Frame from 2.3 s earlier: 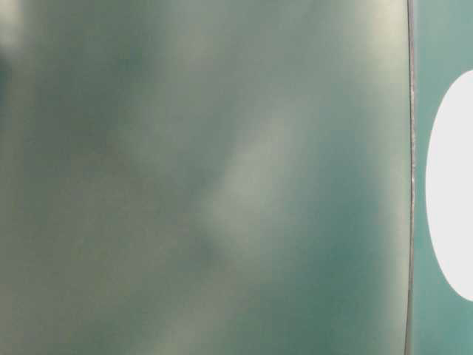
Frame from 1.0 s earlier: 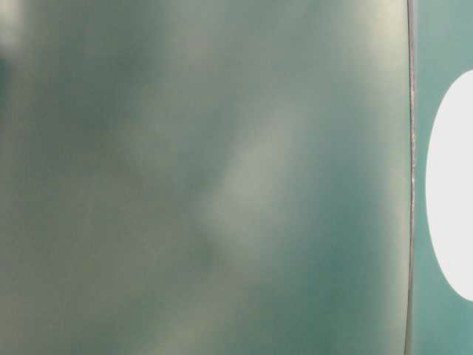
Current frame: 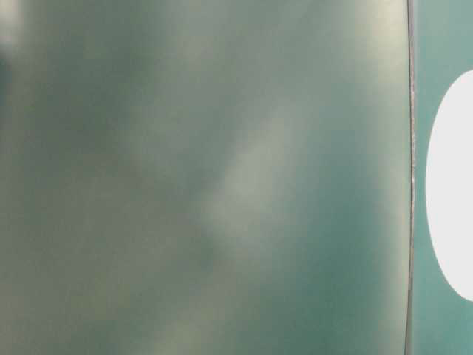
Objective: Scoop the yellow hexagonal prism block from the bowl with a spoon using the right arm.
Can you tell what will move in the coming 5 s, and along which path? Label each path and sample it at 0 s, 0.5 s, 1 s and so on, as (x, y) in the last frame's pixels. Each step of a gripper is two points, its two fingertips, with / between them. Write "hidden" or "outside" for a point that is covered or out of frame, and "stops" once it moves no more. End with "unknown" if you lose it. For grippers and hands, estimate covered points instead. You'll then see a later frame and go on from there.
red plastic spoon: hidden hidden hidden hidden hidden (389, 71) (401, 82) (417, 96) (433, 108) (442, 103) (452, 97)
robot's right gripper: outside outside outside outside outside (356, 16)/(358, 28) (345, 44)/(351, 50) (385, 84)/(387, 82) (412, 91)/(412, 87) (433, 75)/(428, 72) (439, 77)/(431, 73)

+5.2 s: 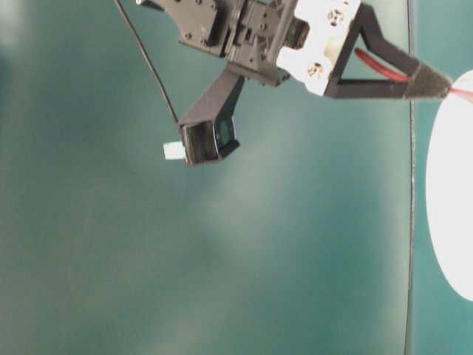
red plastic spoon: (457, 95) (462, 109) (466, 126) (466, 144) (443, 181) (425, 160) (410, 121) (395, 82) (414, 71) (439, 79) (454, 97)
robot's right gripper: (447, 83)/(438, 78) (455, 97)/(444, 91) (454, 125)/(443, 116) (449, 151)/(440, 140) (420, 189)/(414, 175) (375, 194)/(373, 181) (301, 146)/(307, 139) (342, 83)/(344, 80) (379, 75)/(378, 69) (414, 88)/(408, 80) (437, 102)/(429, 92)

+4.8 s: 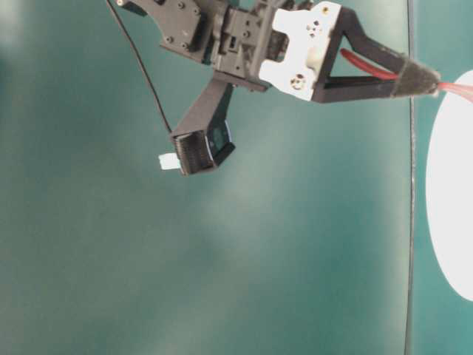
red plastic spoon: (449, 88) (460, 113) (459, 146) (447, 175) (408, 163) (348, 102) hidden hidden hidden hidden hidden
robot's right gripper: (425, 99)/(419, 89) (448, 118)/(438, 106) (448, 151)/(440, 136) (429, 178)/(425, 163) (384, 156)/(383, 145) (308, 87)/(314, 83) outside/(347, 3) outside outside outside outside

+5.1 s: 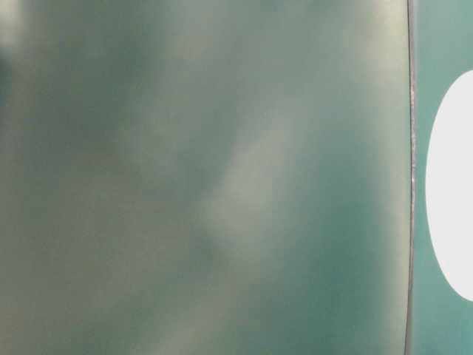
robot's right gripper: outside outside outside outside/(362, 13) outside outside outside outside outside outside outside

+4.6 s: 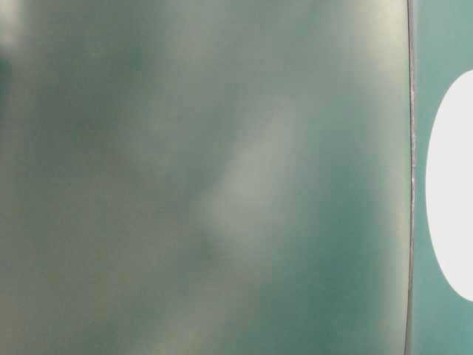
red plastic spoon: hidden hidden hidden hidden hidden (457, 11) (424, 21) (407, 40) (416, 60) (425, 80) (440, 82)
robot's right gripper: outside outside outside outside outside outside outside outside/(331, 13) (335, 29)/(336, 41) (384, 72)/(378, 82) (417, 77)/(406, 88)

